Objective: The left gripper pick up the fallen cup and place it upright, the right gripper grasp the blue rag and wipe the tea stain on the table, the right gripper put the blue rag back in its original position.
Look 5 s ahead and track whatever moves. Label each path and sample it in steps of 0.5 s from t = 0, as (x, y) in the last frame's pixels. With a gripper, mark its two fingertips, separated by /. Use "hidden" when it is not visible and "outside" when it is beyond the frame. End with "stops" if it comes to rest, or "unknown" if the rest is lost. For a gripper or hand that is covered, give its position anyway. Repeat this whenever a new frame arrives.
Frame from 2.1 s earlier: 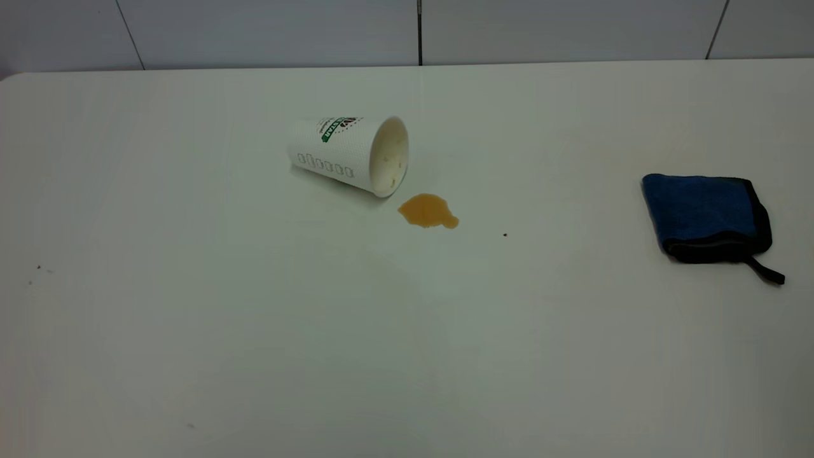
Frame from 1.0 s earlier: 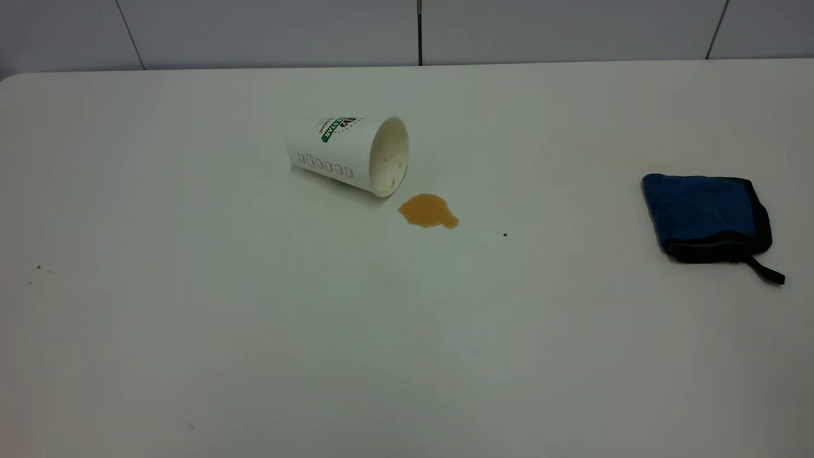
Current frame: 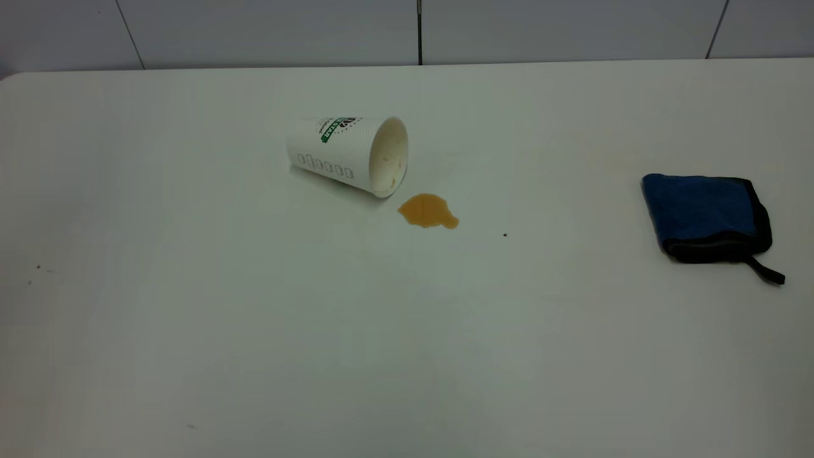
white paper cup: (348, 155) (351, 153) (348, 154) (350, 154) (350, 153) (349, 154) (339, 153) (327, 152) (316, 152) (304, 151) (304, 159)
robot's left gripper: outside (201, 44)/(253, 66) (360, 70)/(406, 96) (389, 72)/(432, 107) (366, 93)/(407, 126) (346, 117)/(385, 150) (331, 118)/(362, 145) (321, 84)/(321, 84) (262, 86)/(263, 86) (272, 131)/(272, 131) (271, 139)/(274, 140)

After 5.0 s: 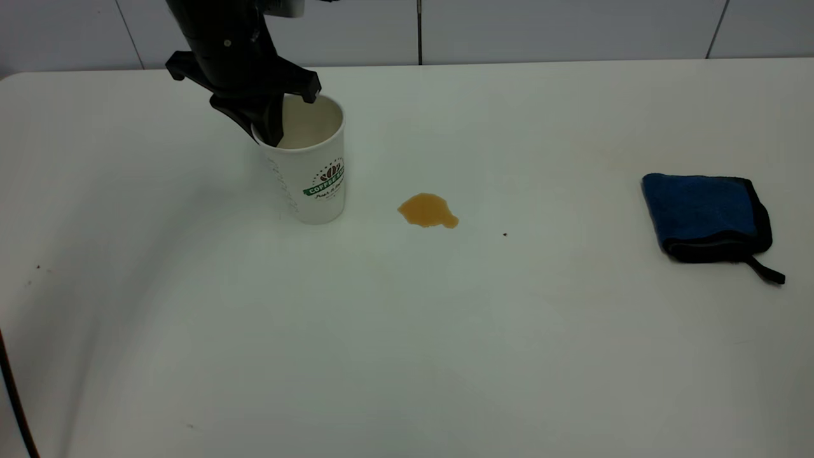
robot's left gripper: (271, 139)/(274, 140) (245, 74)/(289, 82) outside outside outside outside stops
robot's right gripper: outside outside outside outside outside outside outside outside outside (775, 76)/outside (674, 102)/(726, 98)

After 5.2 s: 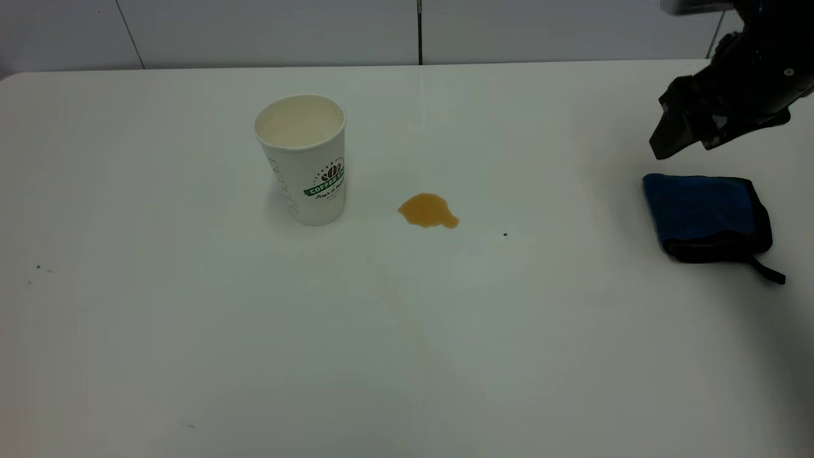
blue rag with black trim: (708, 220) (708, 220) (691, 212) (556, 181) (480, 169) (479, 174) (477, 179) (461, 234) (528, 251) (625, 215) (651, 200)
robot's right gripper: (660, 145)/(707, 136) (711, 199)/(758, 188) (695, 226)/(733, 215) (573, 185)/(577, 183) (437, 175)/(440, 172) (447, 233)/(449, 230) (513, 171)/(516, 169) (453, 235)/(457, 234) (504, 267)/(508, 265) (670, 203)/(674, 202) (652, 188)/(678, 183)

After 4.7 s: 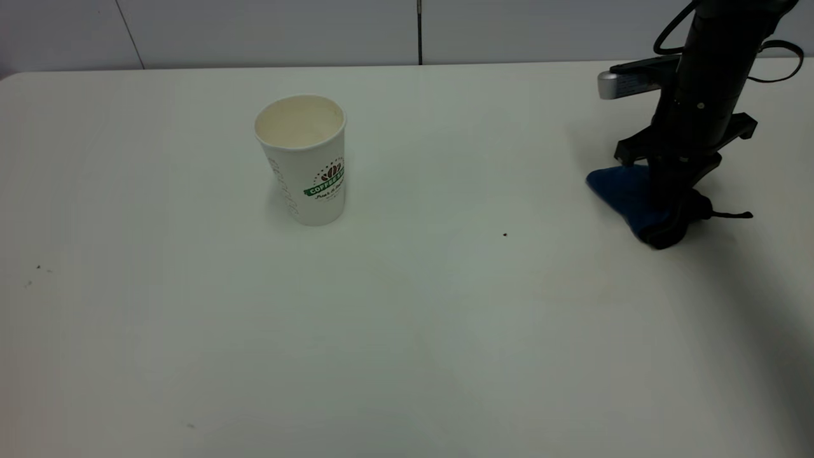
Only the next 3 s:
robot's right gripper: (661, 201)/(666, 200) (660, 133)/(710, 124) outside outside outside outside outside

